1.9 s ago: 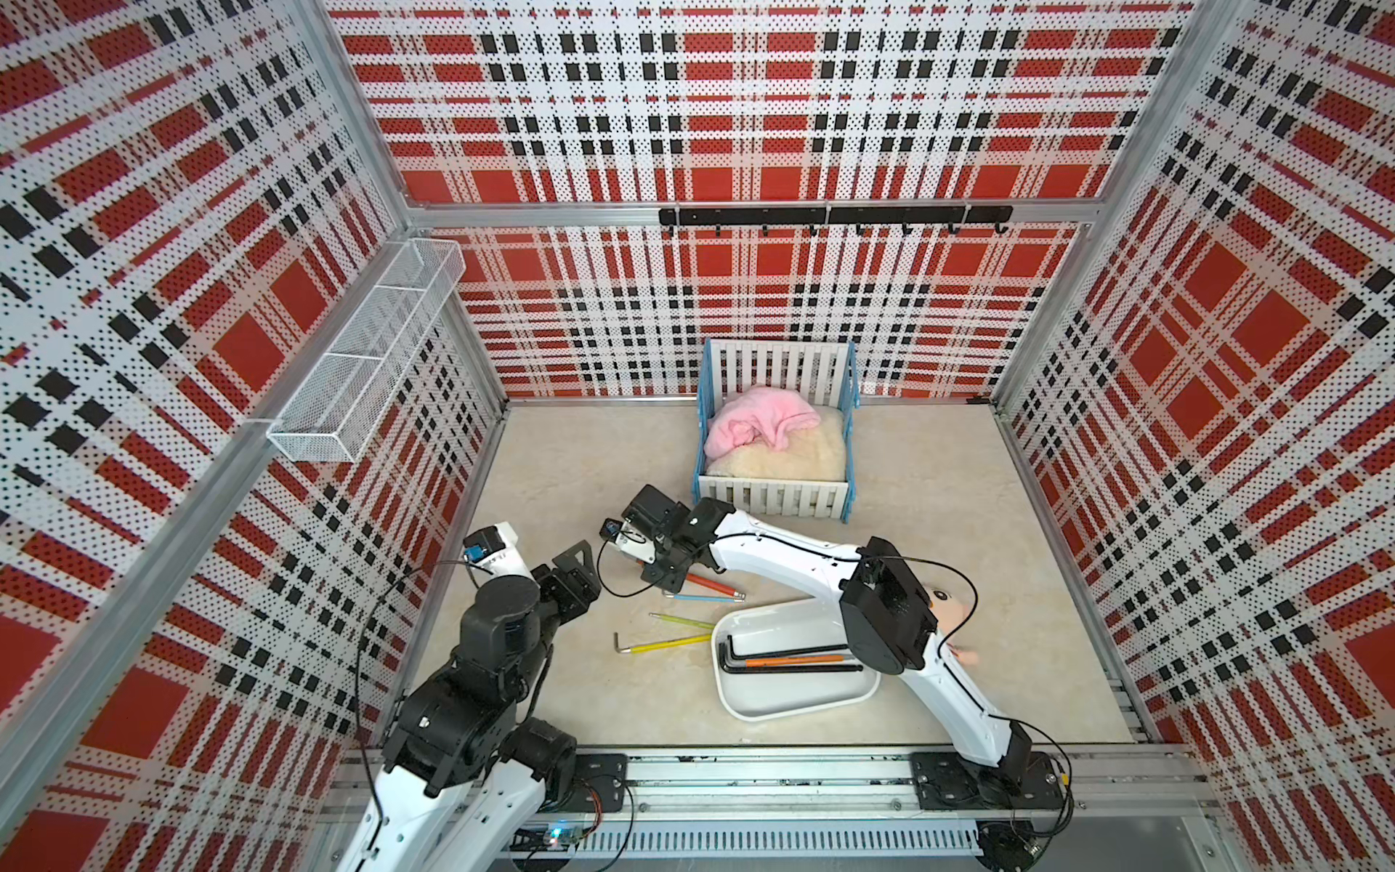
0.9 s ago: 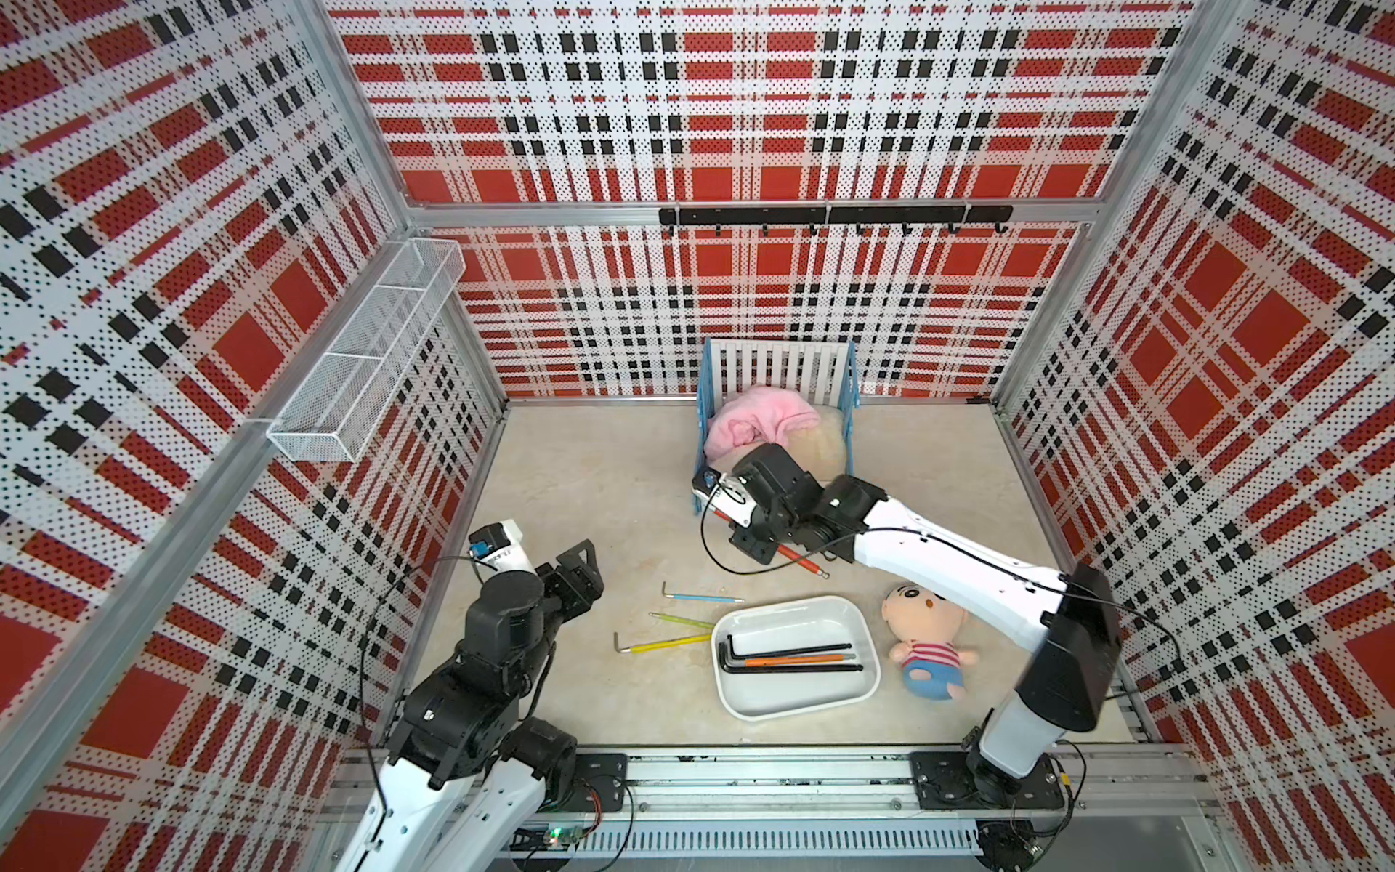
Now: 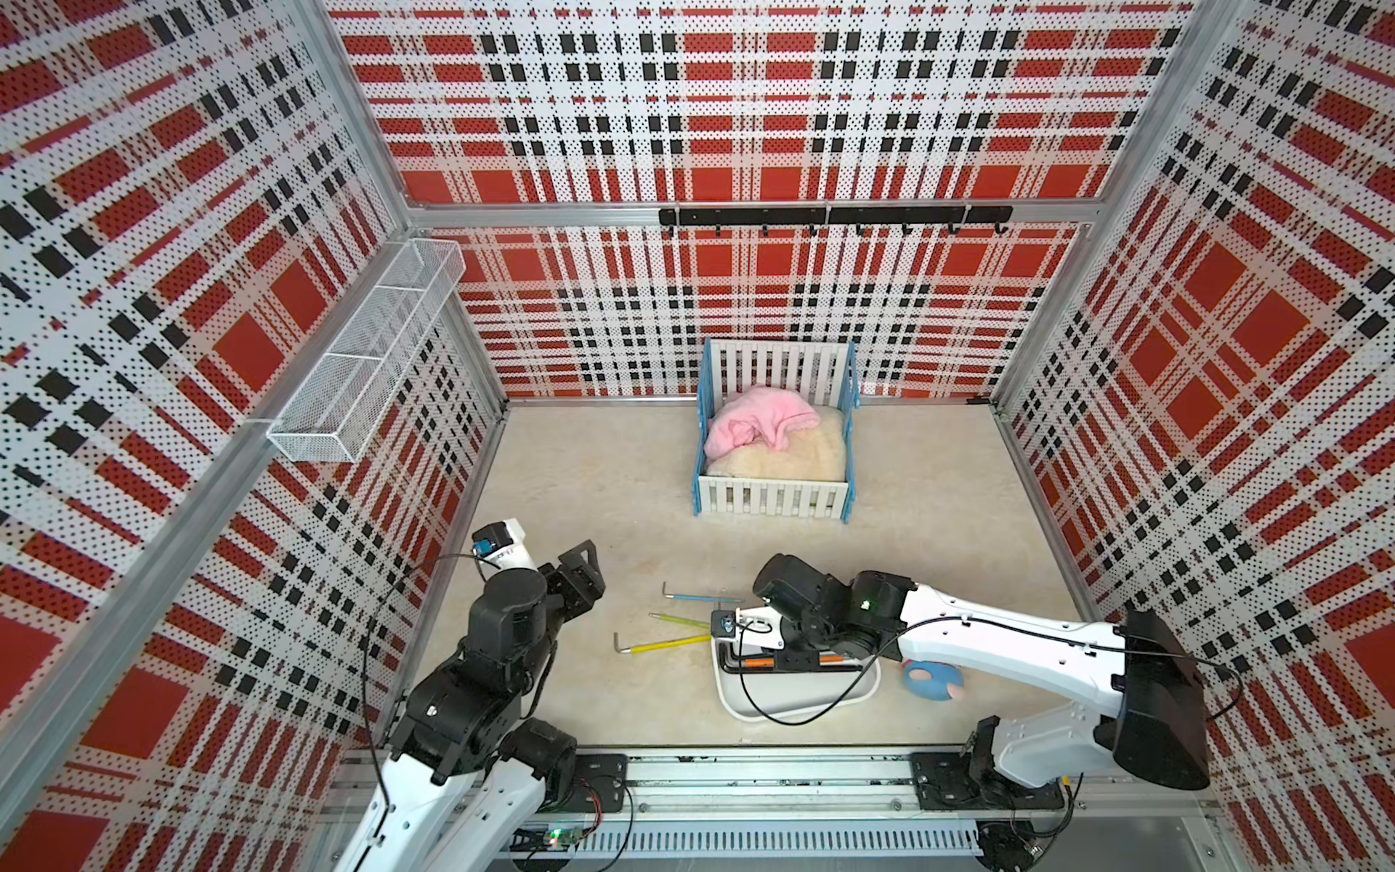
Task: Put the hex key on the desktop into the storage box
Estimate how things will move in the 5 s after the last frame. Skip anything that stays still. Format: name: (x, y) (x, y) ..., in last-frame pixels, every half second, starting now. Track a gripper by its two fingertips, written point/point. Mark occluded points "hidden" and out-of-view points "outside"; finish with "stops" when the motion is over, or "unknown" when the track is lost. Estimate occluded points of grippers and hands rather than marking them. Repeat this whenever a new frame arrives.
robot's right gripper: (763, 641)/(763, 632) (768, 665)/(767, 657) (768, 672)/(767, 664) (766, 679)/(766, 670) (766, 680)/(766, 669) (761, 672)/(761, 655) (700, 589)/(703, 574) (687, 594)/(691, 581) stops

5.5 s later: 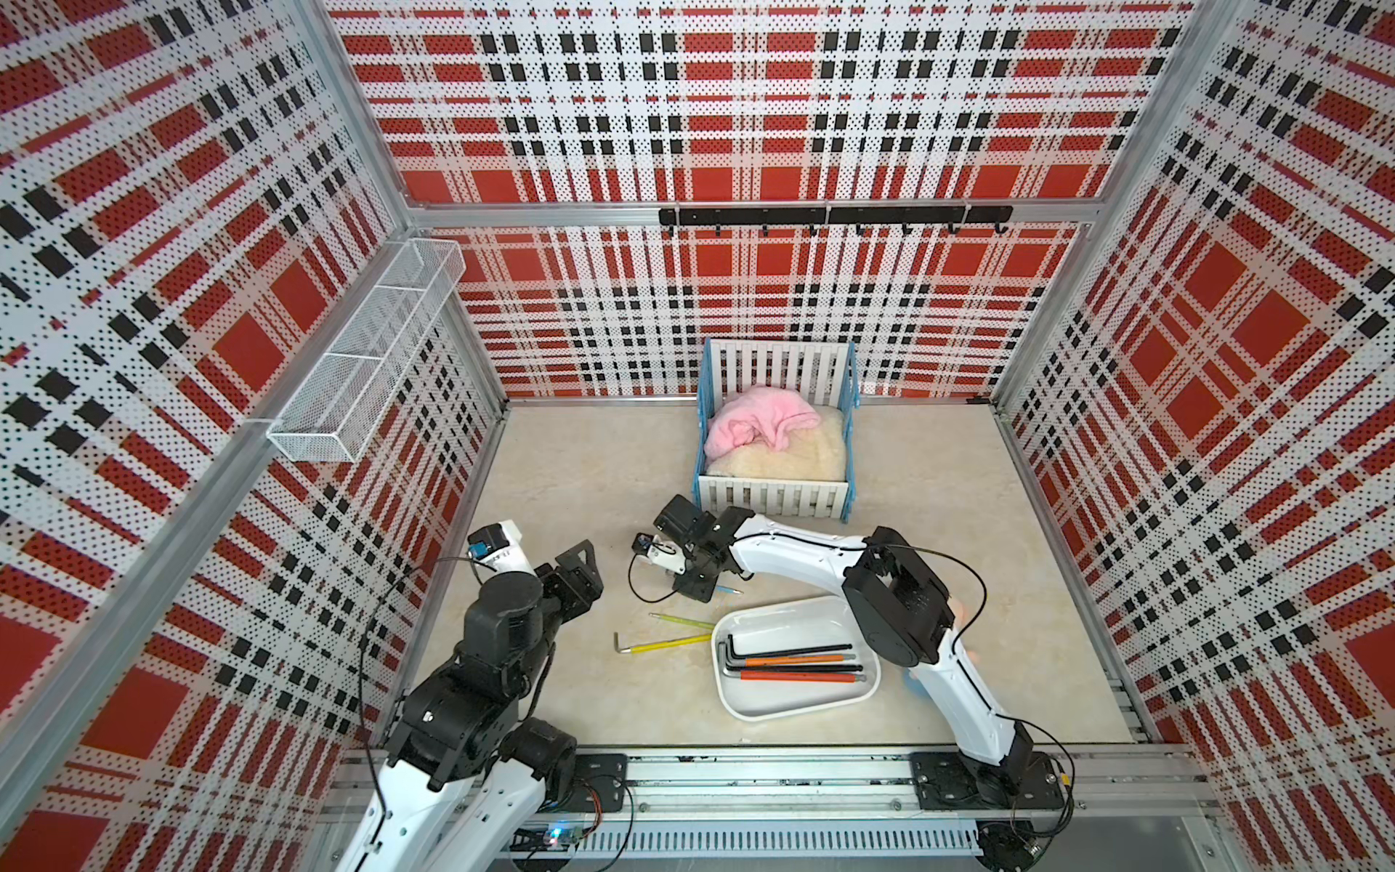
blue hex key: (702, 586) (709, 563) hidden hidden hidden hidden hidden hidden hidden (785, 643) (785, 643)
robot's right gripper: (690, 579)/(690, 577) (693, 560)/(694, 558) (704, 529)/(705, 527) (754, 574)/(754, 572) (786, 639)/(786, 637) (783, 645)/(783, 642) (774, 645)/(774, 643) (770, 648)/(770, 642) (765, 642)/(765, 632) (708, 577)/(712, 560) (687, 579)/(693, 563)

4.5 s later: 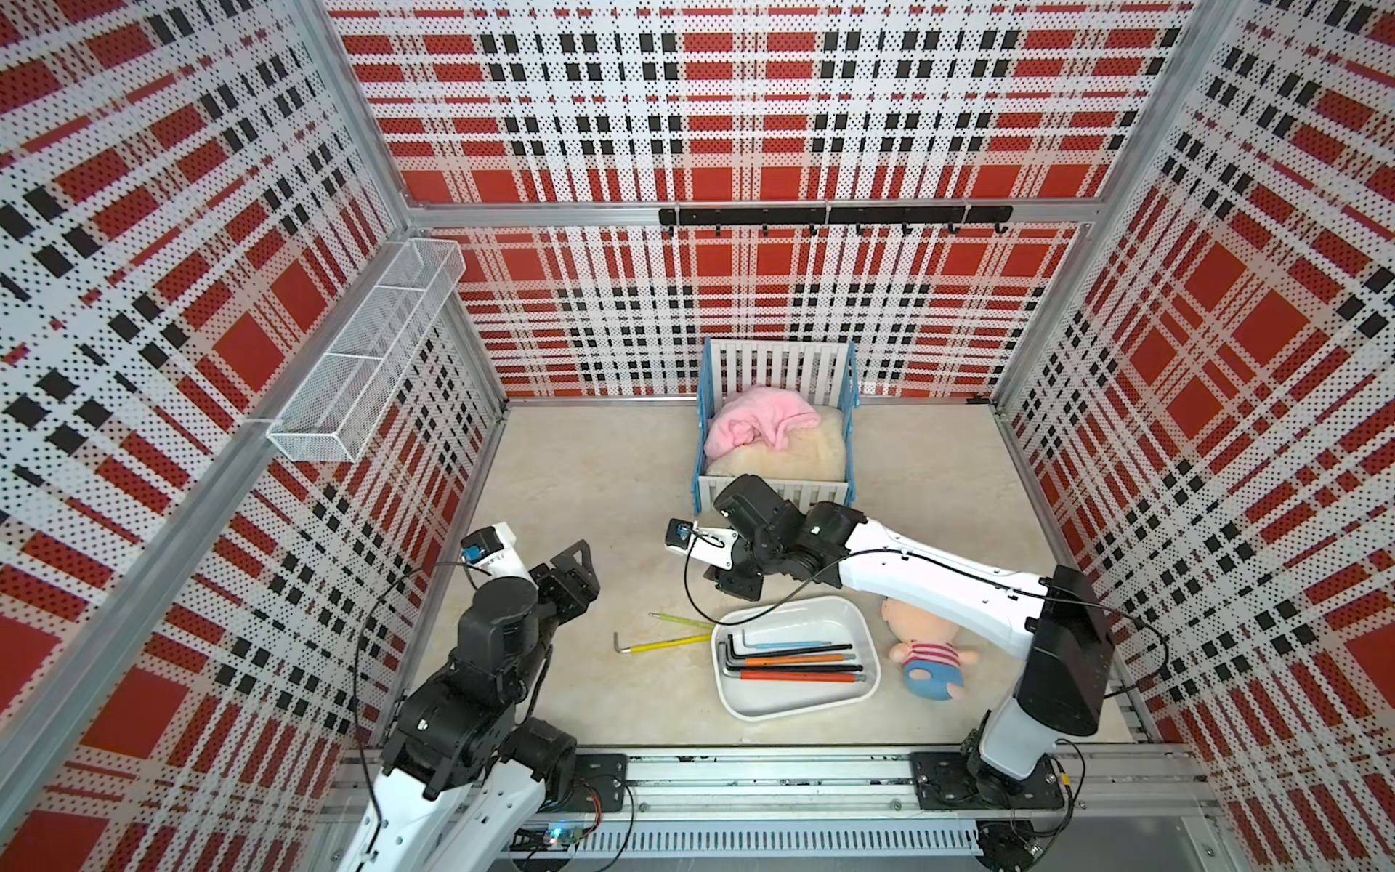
robot's right gripper: (708, 577)/(712, 561) (687, 579)/(693, 563) (680, 605)/(686, 590) (689, 622)/(696, 606) (693, 630)/(700, 615) (697, 624)/(699, 620) (699, 618)/(700, 615) (690, 590)/(692, 587) (694, 574)/(695, 571) (705, 560)/(707, 556) (753, 574)/(755, 570)

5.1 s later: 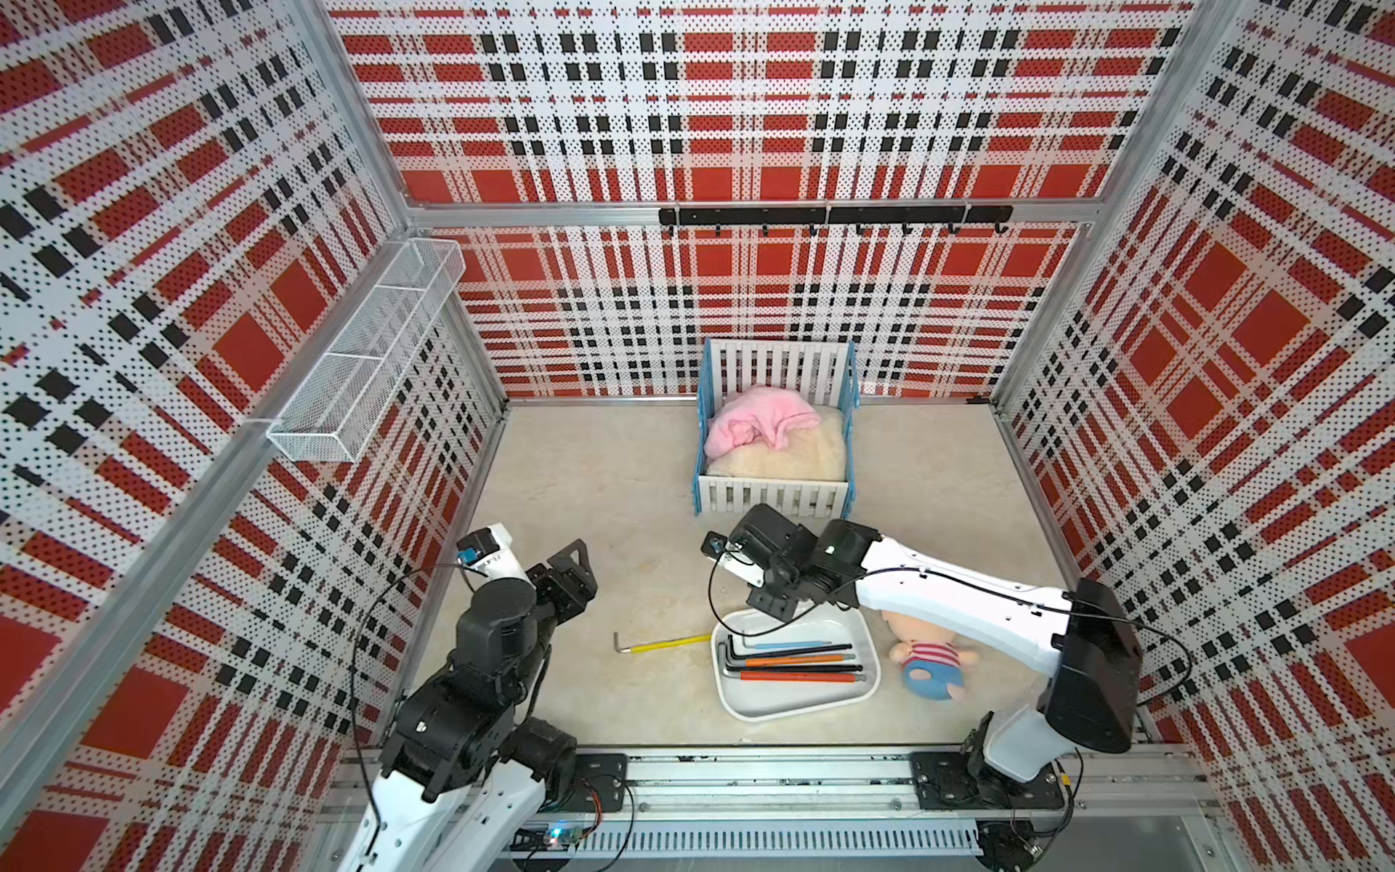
robot's left gripper: (543, 567)/(581, 544) (568, 564)/(606, 551) (588, 584)/(623, 580) (590, 611)/(628, 610) (586, 630)/(624, 632) (582, 641)/(619, 644) (568, 651)/(606, 652) stops
robot's right gripper: (760, 584)/(762, 580) (782, 623)/(782, 619) (787, 632)/(788, 628) (793, 637)/(794, 633) (792, 641)/(794, 628) (759, 611)/(763, 596) (670, 610)/(674, 595) (645, 640)/(648, 623) (645, 653)/(648, 636) stops

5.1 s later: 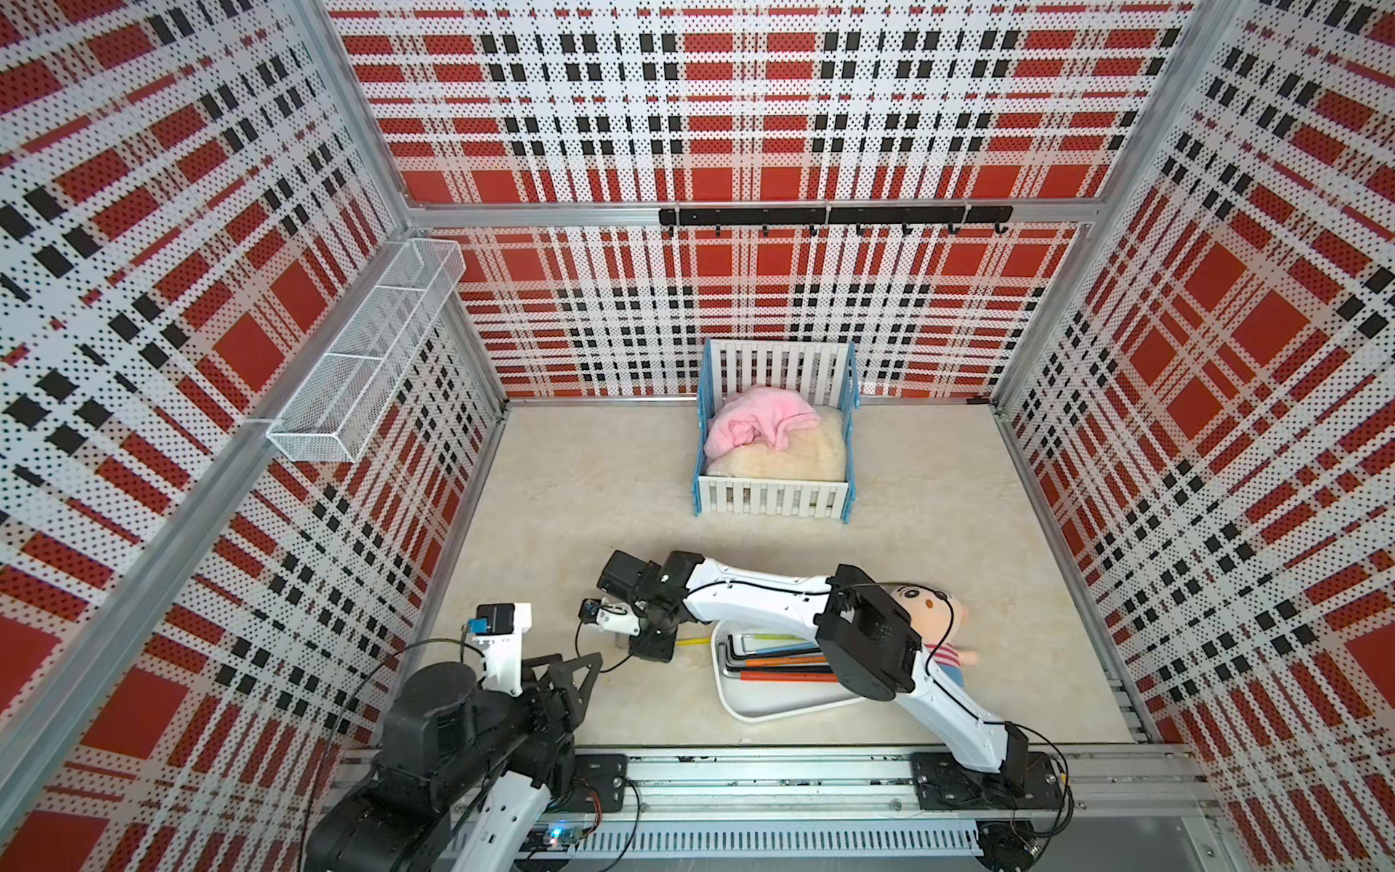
yellow hex key: (665, 643) (665, 637) hidden hidden (782, 571) hidden hidden hidden hidden (798, 665) (798, 665)
robot's left gripper: (563, 658)/(601, 659) (563, 656)/(602, 657) (565, 653)/(604, 653) (567, 645)/(606, 646) (573, 636)/(610, 635) (575, 629)/(612, 628) (576, 626)/(613, 624) (577, 624)/(613, 622) (579, 615)/(616, 613) (581, 567)/(630, 552) (543, 510)/(597, 478)
robot's right gripper: (647, 648)/(649, 640) (643, 626)/(644, 622) (657, 580)/(658, 577) (689, 545)/(690, 541) (749, 555)/(750, 551) (767, 637)/(767, 632) (765, 654)/(765, 649) (766, 665)/(766, 661) (764, 673)/(765, 656) (775, 519)/(813, 484) (942, 447)/(1006, 464)

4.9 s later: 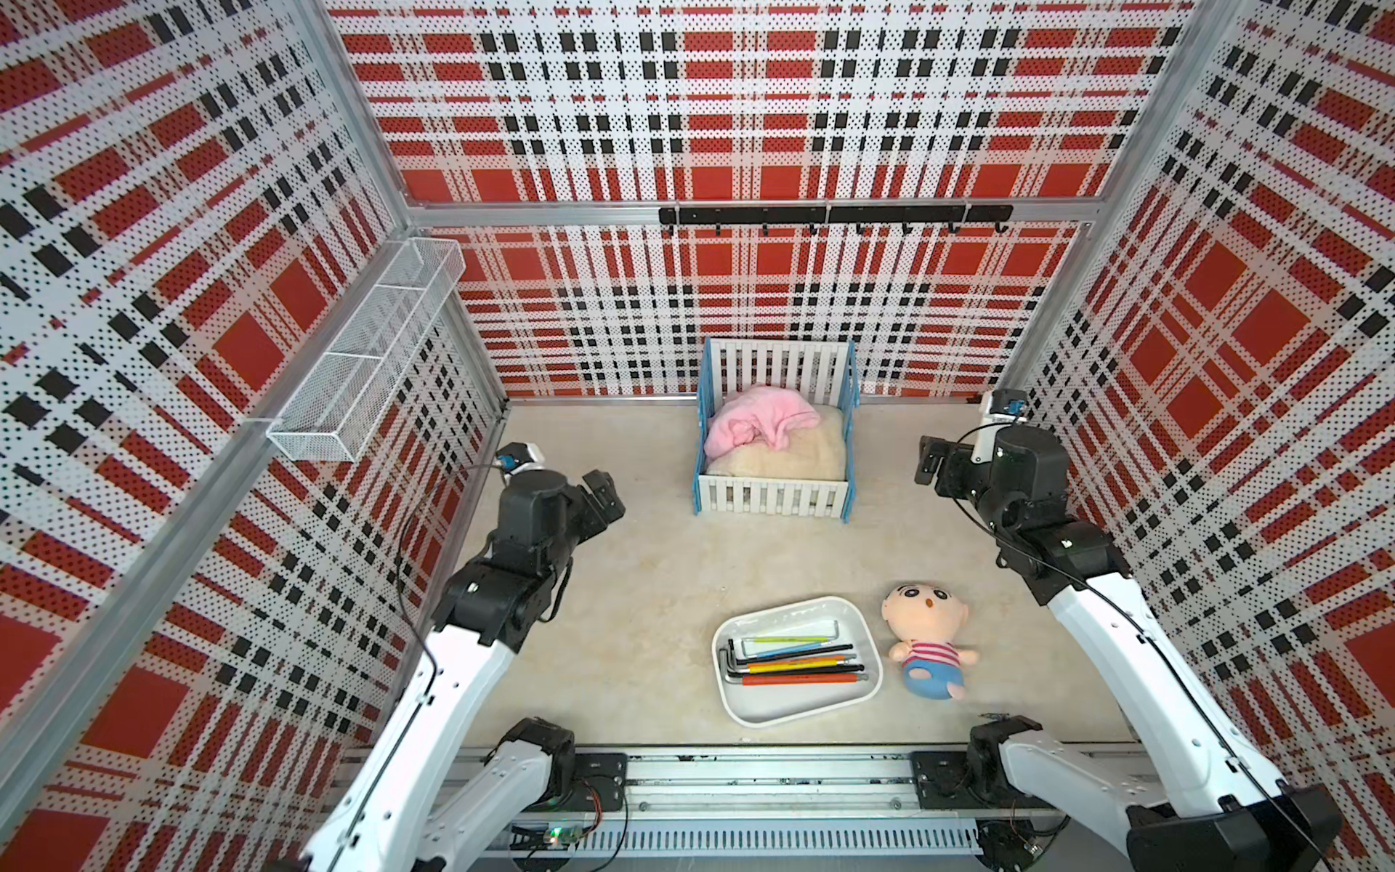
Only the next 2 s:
robot's left gripper: (553, 509)/(607, 479) (503, 569)/(557, 539) (514, 522)/(567, 497) stops
robot's right gripper: (927, 440)/(989, 452) (934, 510)/(993, 524) (917, 504)/(973, 511) stops

